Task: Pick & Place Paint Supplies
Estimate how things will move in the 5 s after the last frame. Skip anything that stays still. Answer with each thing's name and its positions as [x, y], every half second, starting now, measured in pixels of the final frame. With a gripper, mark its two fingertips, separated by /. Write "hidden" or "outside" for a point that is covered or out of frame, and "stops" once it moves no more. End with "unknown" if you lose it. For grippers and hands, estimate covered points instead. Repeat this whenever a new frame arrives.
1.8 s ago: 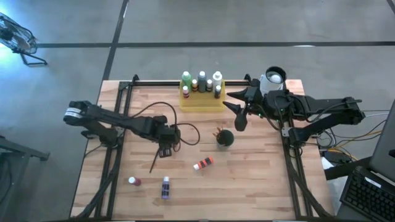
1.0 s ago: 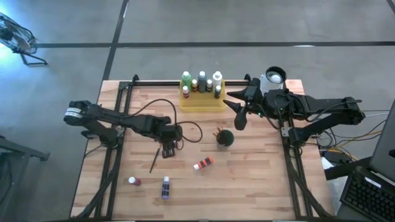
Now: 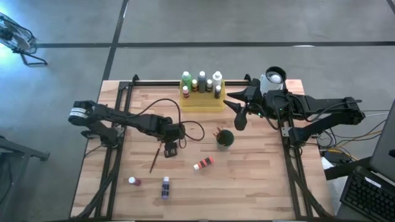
robot's left gripper: [174, 138]/[175, 145] [174, 137]/[175, 145] [174, 139]/[175, 143] [180, 127]/[182, 131] [193, 96]/[196, 99] [195, 89]/[198, 92] stops
robot's right gripper: [224, 101]/[227, 95] [224, 101]/[227, 95] [224, 101]/[227, 94] [229, 98]/[232, 93] [250, 84]/[255, 81] [257, 82]/[261, 79] stops

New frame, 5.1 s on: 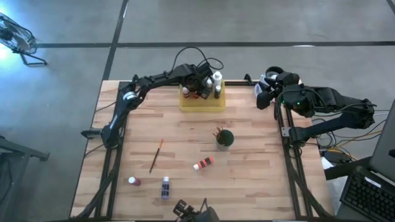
robot's left gripper: [193, 88]/[198, 91] [192, 86]/[197, 89] [189, 82]/[194, 86] [168, 96]/[174, 99] [155, 120]/[160, 123] [155, 133]/[159, 136] [158, 137]/[162, 140] [160, 137]/[165, 139] [160, 139]/[165, 141] [161, 140]/[164, 142] [163, 144]/[164, 144]

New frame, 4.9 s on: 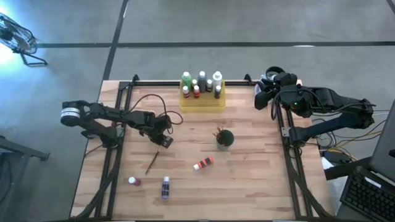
black-handled paintbrush: [155, 158] [162, 155] [185, 125] [200, 106] [203, 106] [204, 107] [205, 107] [217, 104] [229, 110] [232, 123] [232, 128]
robot's left gripper: [163, 143]/[164, 143] [170, 140]/[170, 140] [195, 110]/[195, 110] [200, 85]/[200, 85] [202, 90]/[202, 90] [204, 93]/[204, 93] [204, 93]/[204, 93] [201, 85]/[201, 90] [172, 58]/[178, 69] [146, 58]/[156, 66] [146, 67]/[157, 74]
robot's right gripper: [258, 82]/[261, 80] [258, 82]/[261, 80] [236, 92]/[239, 87] [213, 104]/[215, 98] [204, 103]/[206, 95] [202, 101]/[203, 95] [201, 97]/[201, 97] [211, 92]/[211, 91] [229, 103]/[229, 103] [229, 120]/[229, 119] [230, 123]/[230, 123]

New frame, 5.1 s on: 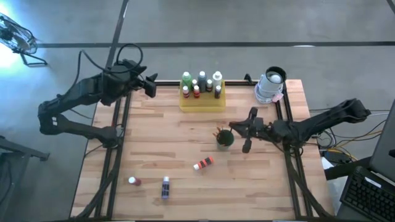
black-handled paintbrush: [231, 129] [228, 131] [225, 133] [222, 135] [222, 135] [222, 135] [222, 135] hidden hidden hidden hidden
robot's right gripper: [229, 124]/[229, 124] [221, 129]/[221, 129] [219, 131]/[219, 131] [220, 132]/[220, 132] [219, 133]/[220, 132] [219, 133]/[221, 129] [216, 125]/[218, 116] [210, 135]/[209, 126] [205, 152]/[202, 141] [201, 160]/[196, 149] [206, 165]/[201, 157]

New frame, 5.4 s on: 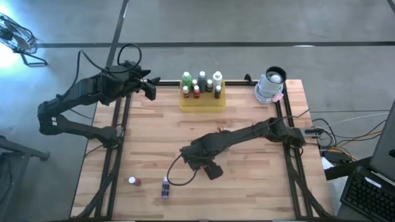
orange paint bottle with white cap: hidden [204, 163] [204, 163] [204, 163] [204, 163] [205, 164] [198, 142] [192, 120] [206, 97] [219, 94] [218, 95]
robot's left gripper: [150, 71]/[159, 77] [150, 71]/[159, 77] [150, 71]/[159, 77] [150, 71]/[160, 77] [151, 71]/[160, 78] [152, 72]/[162, 78] [154, 73]/[163, 79] [157, 76]/[164, 83] [180, 78]/[183, 88] [206, 82]/[204, 94] [212, 88]/[208, 100]
robot's right gripper: [207, 168]/[202, 160] [204, 170]/[200, 161] [205, 170]/[201, 161] [203, 168]/[200, 161] [202, 169]/[200, 164] [203, 170]/[200, 164] [195, 164]/[194, 159] [188, 126]/[189, 121] [202, 100]/[202, 94] [215, 95]/[215, 89] [215, 96]/[215, 91]

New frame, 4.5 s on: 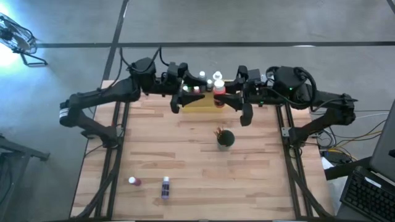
orange paint bottle with white cap: [219, 94] [218, 95] [217, 96] [217, 96] [217, 95] [217, 98] [207, 102] [205, 109] [207, 117] stops
robot's left gripper: [206, 82]/[204, 94] [212, 88]/[208, 100] [218, 93]/[214, 105] [224, 97]/[219, 109] [225, 99]/[222, 106] [222, 105]/[220, 110] [201, 113]/[201, 117] [203, 116]/[202, 121] [206, 119]/[205, 124] stops
robot's right gripper: [215, 95]/[215, 89] [215, 96]/[215, 91] [213, 96]/[213, 91] [213, 96]/[213, 91] [213, 96]/[213, 91] [219, 99]/[219, 89] [232, 108]/[233, 99] [225, 114]/[227, 104] [219, 120]/[220, 111] [211, 123]/[213, 113] [211, 122]/[213, 114]

